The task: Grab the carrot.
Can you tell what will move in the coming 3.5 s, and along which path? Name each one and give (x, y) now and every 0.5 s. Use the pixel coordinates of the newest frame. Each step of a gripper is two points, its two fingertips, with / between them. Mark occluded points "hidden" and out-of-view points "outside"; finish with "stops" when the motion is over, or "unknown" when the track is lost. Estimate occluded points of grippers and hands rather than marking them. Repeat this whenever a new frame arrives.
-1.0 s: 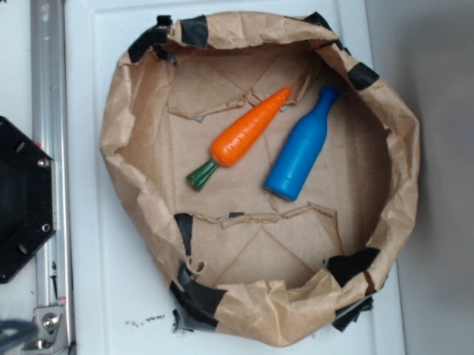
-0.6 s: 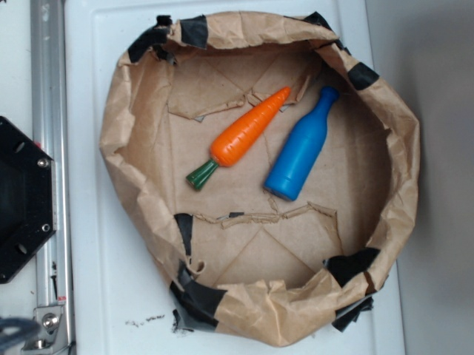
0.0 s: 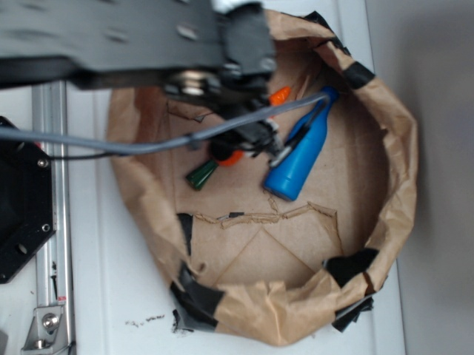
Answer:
orange toy carrot: (238, 138) (238, 138) (238, 138) (238, 138) (238, 138) (233, 137) (225, 136) (218, 135)
blue plastic bottle: (301, 148) (319, 155) (304, 150) stops
black robot gripper: (252, 139)/(218, 92) (276, 147)/(248, 105) (256, 159)/(233, 123) (248, 168)/(220, 126) (258, 153)/(230, 115) (259, 144)/(234, 110) (254, 140)/(234, 109) (250, 136)/(234, 108)

